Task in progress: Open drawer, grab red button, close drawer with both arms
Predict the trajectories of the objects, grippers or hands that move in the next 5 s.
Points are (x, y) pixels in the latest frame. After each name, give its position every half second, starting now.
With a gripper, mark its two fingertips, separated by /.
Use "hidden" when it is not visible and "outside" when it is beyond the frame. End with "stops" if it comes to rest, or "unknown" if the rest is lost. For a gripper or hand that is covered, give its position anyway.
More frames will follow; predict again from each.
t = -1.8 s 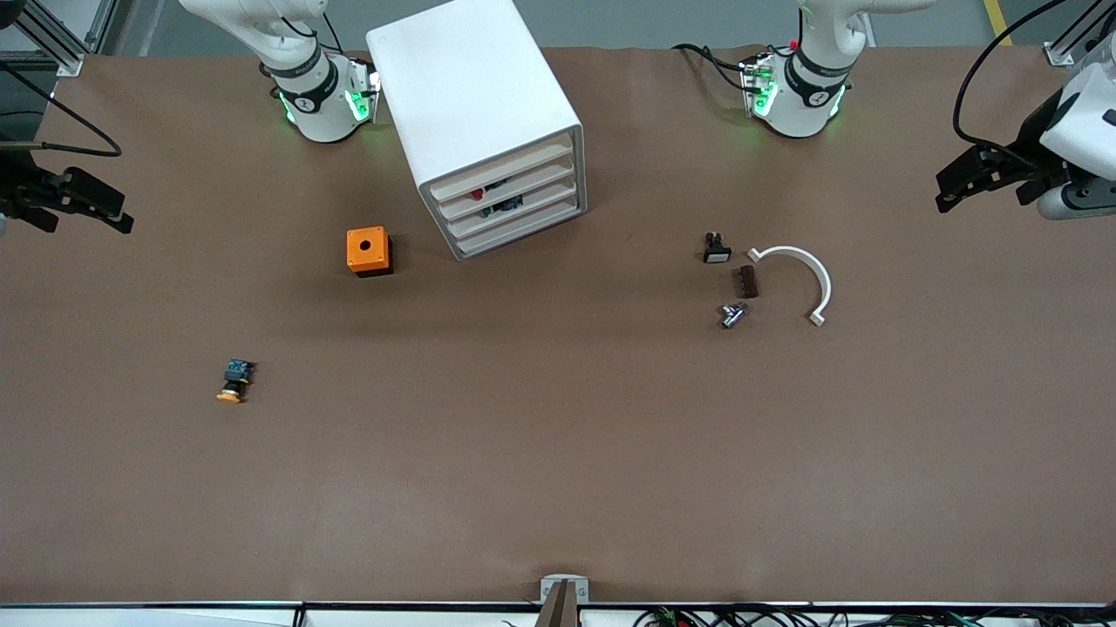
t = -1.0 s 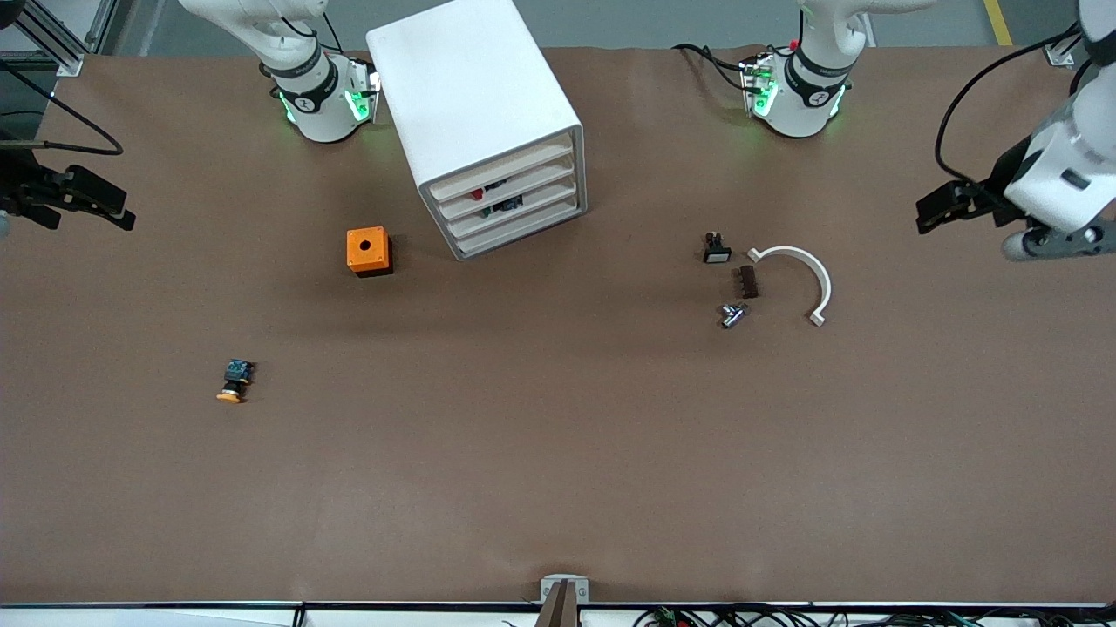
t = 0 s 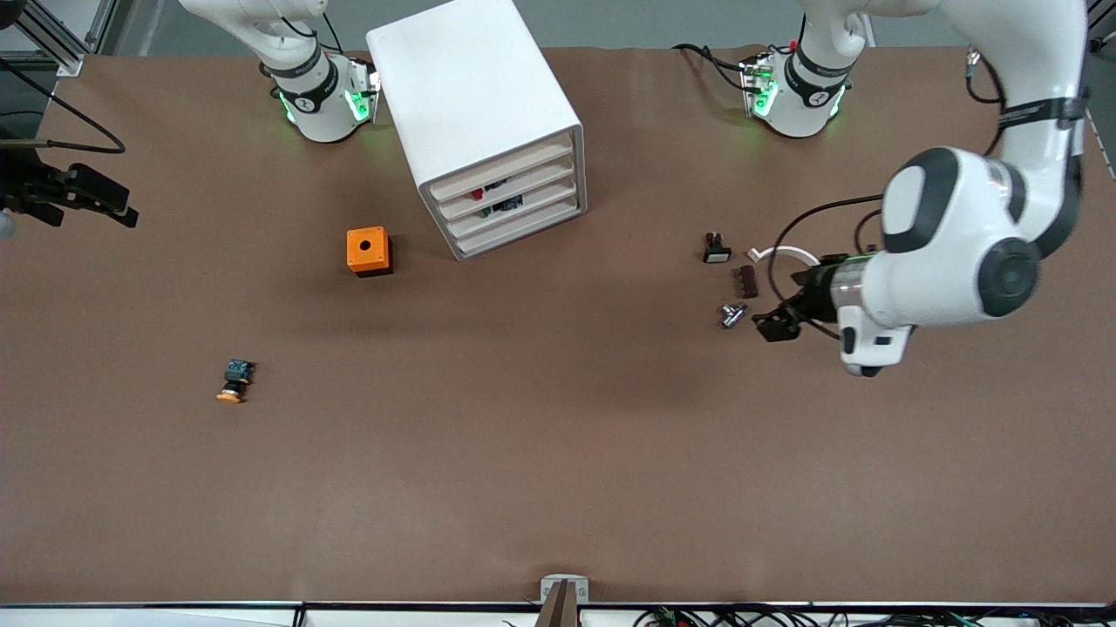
white drawer: (478, 127) (478, 127) (478, 127) (478, 127) (478, 127) (478, 127) (483, 139) (505, 188) (514, 209) stops
red push button: (488, 186) (488, 186) (488, 186) (488, 186) (488, 186) (488, 186) (493, 195) (514, 234) (525, 256) stops
robot's left gripper: (760, 318)/(795, 279) (667, 317)/(682, 267) (595, 286)/(596, 239) (553, 238)/(545, 204) (537, 210)/(531, 186) (526, 192)/(523, 181) (524, 190)/(523, 185) (553, 249)/(551, 243) (564, 271)/(561, 259) (600, 320)/(592, 280) (658, 349)/(650, 303)
robot's right gripper: (64, 220)/(133, 221) (68, 220)/(137, 220) (73, 220)/(141, 220) (73, 220)/(141, 220) (72, 221)/(141, 220) (72, 223)/(140, 223) (92, 268)/(154, 271) (138, 268)/(191, 291) (278, 235)/(323, 273) (447, 210)/(483, 250) (492, 228)/(528, 263)

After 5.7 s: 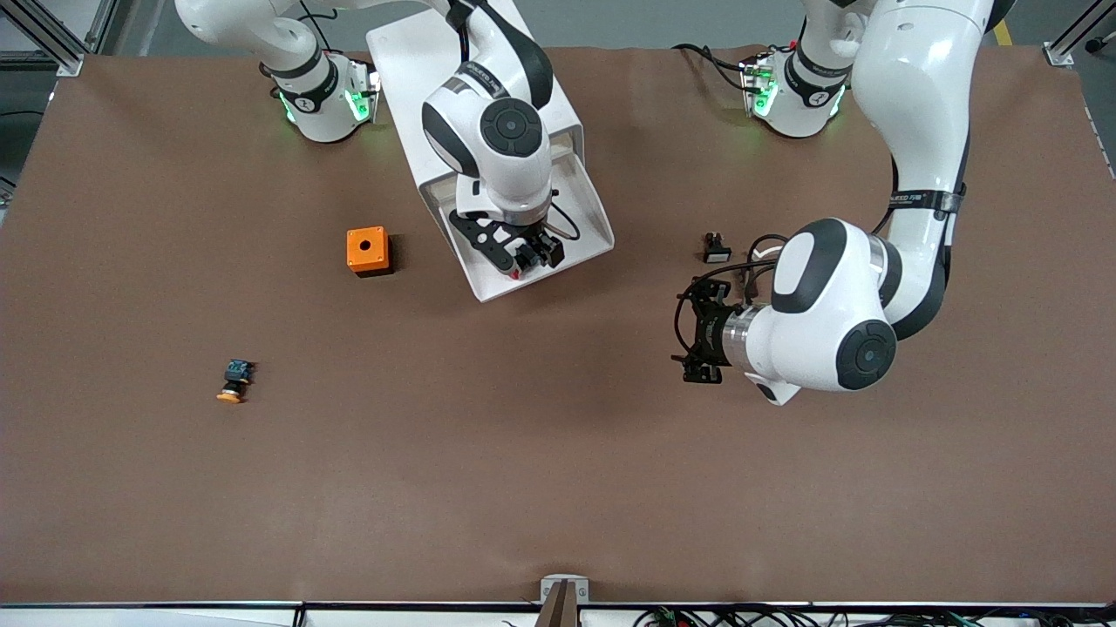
white drawer: (514, 209) (514, 209) (514, 209) (514, 209) (509, 197) (495, 166) (481, 134) stops
red push button: (525, 256) (525, 256) (525, 254) (458, 279) (326, 338) (270, 369) (275, 373) (277, 377) stops
robot's left gripper: (676, 353)/(681, 298) (644, 349)/(669, 302) (599, 348)/(633, 309) (556, 328)/(593, 295) (528, 298)/(567, 270) (500, 256)/(538, 229) (484, 227)/(520, 198) (543, 293)/(579, 259) (691, 342)/(733, 303) (814, 329)/(863, 289) (917, 270)/(980, 245)
robot's right gripper: (509, 227)/(545, 260) (511, 235)/(540, 262) (517, 244)/(532, 258) (458, 264)/(476, 278) (311, 322)/(333, 330) (263, 362)/(284, 364) (271, 366)/(290, 368) (270, 367)/(289, 369) (272, 371)/(290, 374) (258, 374)/(298, 380) (222, 358)/(270, 363)

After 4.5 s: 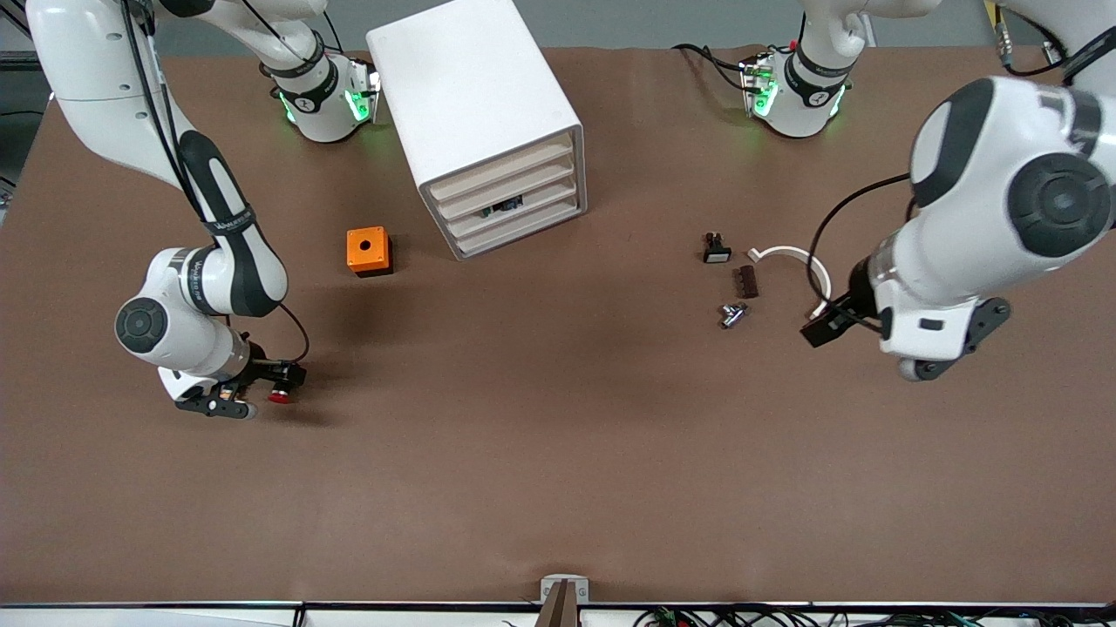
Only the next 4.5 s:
robot's left gripper: (812, 330)/(861, 290) (915, 272)/(978, 247) (941, 213)/(1012, 201) (938, 183)/(1011, 175) (917, 179)/(991, 175) (922, 180)/(995, 175) stops
robot's right gripper: (258, 374)/(298, 380) (224, 358)/(271, 364) (156, 297)/(211, 300) (105, 265)/(168, 267) (88, 268)/(153, 270) (66, 270)/(132, 274) (49, 238)/(117, 242) (65, 220)/(131, 223) (72, 212)/(137, 214) (87, 216)/(154, 215)

